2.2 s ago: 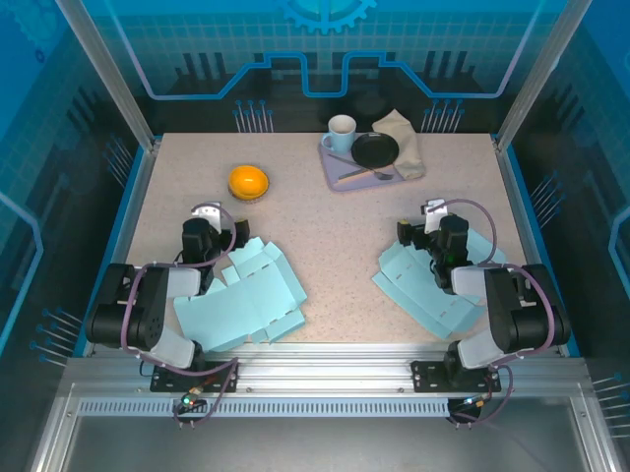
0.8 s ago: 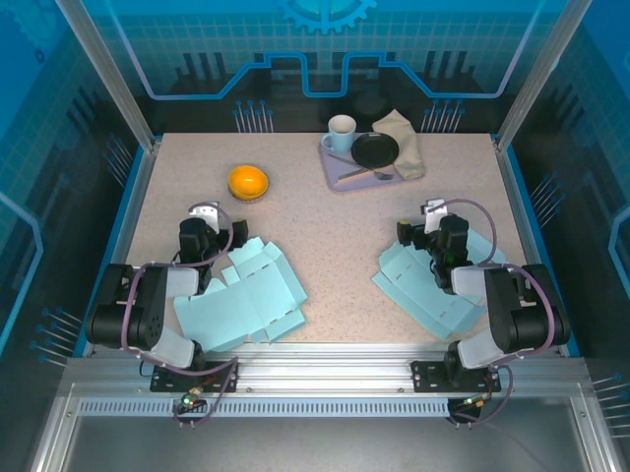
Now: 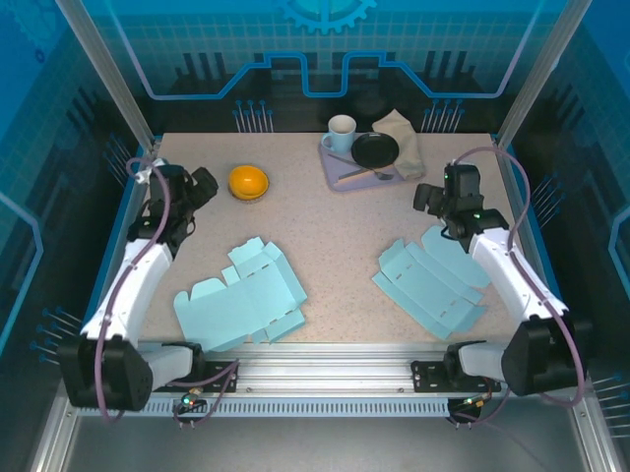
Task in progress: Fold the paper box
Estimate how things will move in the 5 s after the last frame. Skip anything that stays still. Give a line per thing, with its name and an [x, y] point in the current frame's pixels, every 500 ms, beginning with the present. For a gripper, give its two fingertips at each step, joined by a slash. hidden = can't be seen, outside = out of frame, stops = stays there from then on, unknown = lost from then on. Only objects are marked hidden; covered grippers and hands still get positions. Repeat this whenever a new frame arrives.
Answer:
light blue paper box blank: [439, 277] [439, 277] [439, 275] [425, 266] [405, 254] [404, 253] [404, 253] [389, 240] [374, 225] [359, 211] [347, 222]
robot's left gripper: [174, 200]/[203, 178] [209, 227]/[238, 211] [213, 236]/[242, 224] [227, 247]/[256, 236] [222, 246]/[253, 238] [221, 247]/[253, 242] [221, 252]/[253, 247] [221, 252]/[253, 247] [228, 231]/[259, 223] [247, 194]/[277, 192] [274, 182]/[300, 189]
robot's right gripper: [425, 194]/[462, 202] [404, 278]/[439, 286] [383, 282]/[415, 290] [351, 249]/[380, 260] [346, 187]/[371, 175] [361, 203]/[360, 183] [367, 225]/[363, 209] [364, 221]/[364, 221] [393, 157]/[393, 157] [411, 177]/[411, 177] [400, 192]/[400, 192]

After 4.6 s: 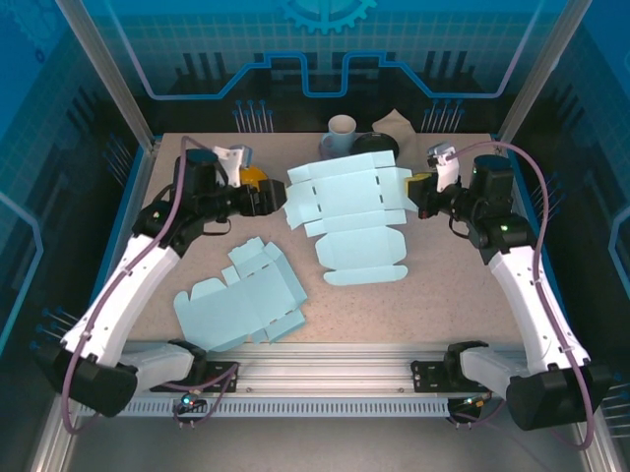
light blue paper box blank: [352, 214] [345, 224] [346, 224] [332, 232] [330, 242] [328, 251] [333, 257] [337, 263] [336, 265] [337, 262] [339, 257]
robot's left gripper: [258, 191]/[285, 190] [277, 183]/[301, 191] [297, 199]/[298, 199] [298, 210]/[299, 211] [299, 219]/[299, 220] [299, 221]/[299, 221] [285, 218]/[298, 230] [273, 209]/[288, 215] [291, 216]/[304, 221] [308, 225]/[321, 231] [307, 227]/[319, 234]
robot's right gripper: [407, 181]/[407, 181] [398, 191]/[398, 191] [396, 192]/[398, 189] [356, 196]/[360, 171] [346, 214]/[342, 195] [351, 209]/[349, 201] [357, 214]/[357, 214] [365, 216]/[365, 216] [366, 219]/[366, 219] stops

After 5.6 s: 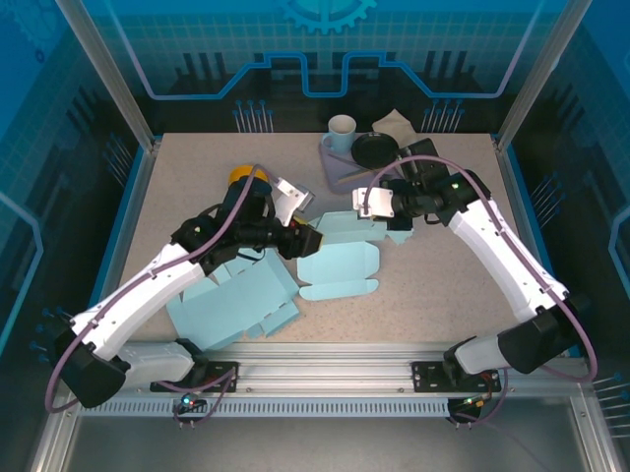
light blue paper box blank: [341, 252] [337, 256] [334, 260] [338, 257] [338, 250] [332, 238] [328, 234] [331, 239] [340, 246] [349, 252] [355, 256]
robot's left gripper: [313, 231]/[324, 239] [327, 231]/[337, 238] [319, 225]/[332, 232] [272, 237]/[285, 241] [268, 243]/[280, 241] [284, 239]/[294, 239] [277, 235]/[297, 236] [276, 239]/[299, 240] [267, 253]/[289, 256] [264, 250]/[287, 251] [268, 242]/[288, 245]
robot's right gripper: [373, 212]/[373, 212] [369, 217]/[369, 217] [366, 222]/[366, 222] [370, 220]/[370, 220] [374, 214]/[374, 214] [377, 210]/[377, 210] [374, 211]/[374, 211] [375, 212]/[375, 212] [367, 219]/[367, 219] [372, 241]/[372, 241] [363, 210]/[363, 210]

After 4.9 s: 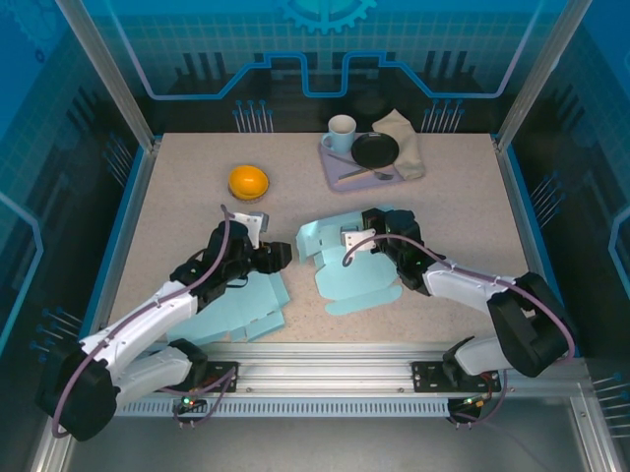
light blue paper box blank: [355, 258] [352, 252] [354, 259] [354, 264] [355, 267] [354, 264] [350, 259] [349, 272] [344, 261] [340, 254] [333, 275]
robot's left gripper: [269, 245]/[289, 248] [267, 229]/[283, 232] [277, 237]/[292, 241] [291, 245]/[304, 251] [301, 250]/[312, 257] [300, 257]/[311, 264] [277, 231]/[290, 236] [271, 240]/[283, 244] [273, 228]/[293, 235] [299, 228]/[301, 230] [295, 253]/[295, 253]
robot's right gripper: [364, 213]/[364, 213] [363, 209]/[363, 209] [364, 220]/[364, 220] [365, 223]/[365, 223] [366, 227]/[366, 227] [366, 233]/[366, 233] [363, 216]/[363, 216] [364, 231]/[364, 231] [358, 205]/[358, 205] [362, 211]/[362, 211] [352, 242]/[352, 242]

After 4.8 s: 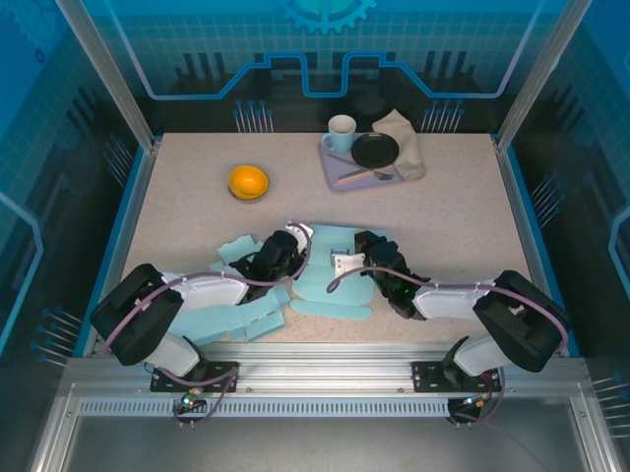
light blue paper box blank: [337, 267] [334, 285] [345, 281] [342, 245] [331, 241] [331, 251] [334, 254] [337, 258] [340, 263] [343, 269] [346, 274]
robot's left gripper: [298, 245]/[299, 246] [295, 262]/[296, 263] [281, 266]/[293, 272] [248, 220]/[264, 221] [251, 203]/[264, 200] [266, 212]/[279, 211] [260, 224]/[273, 223] [278, 229]/[293, 231] [281, 231]/[296, 234] [277, 230]/[293, 233] [296, 243]/[296, 243]
robot's right gripper: [357, 234]/[357, 234] [352, 252]/[352, 252] [359, 251]/[359, 251] [361, 202]/[361, 202] [346, 206]/[346, 206] [346, 215]/[346, 215] [349, 219]/[349, 219] [351, 223]/[351, 223] [352, 222]/[352, 222] [352, 224]/[352, 224] [354, 231]/[354, 225]

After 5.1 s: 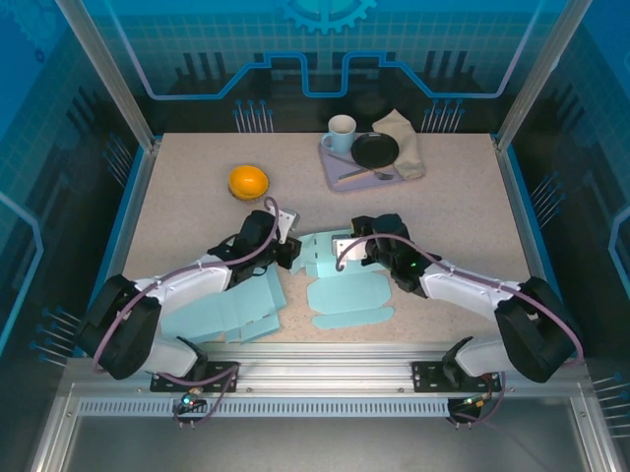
light blue paper box blank: [346, 275] [346, 272] [345, 268] [340, 248] [334, 244] [330, 259] [337, 262] stops
robot's left gripper: [298, 244]/[299, 244] [297, 234]/[298, 234] [292, 232]/[296, 234] [259, 215]/[275, 218] [255, 215]/[269, 216] [253, 223]/[267, 223] [264, 220]/[276, 221] [279, 226]/[289, 228] [288, 241]/[297, 243] stops
robot's right gripper: [353, 234]/[353, 223] [346, 232]/[346, 214] [335, 224]/[335, 224] [340, 215]/[340, 214] [326, 217]/[326, 217] [324, 230]/[324, 229] [334, 228]/[334, 228] stops

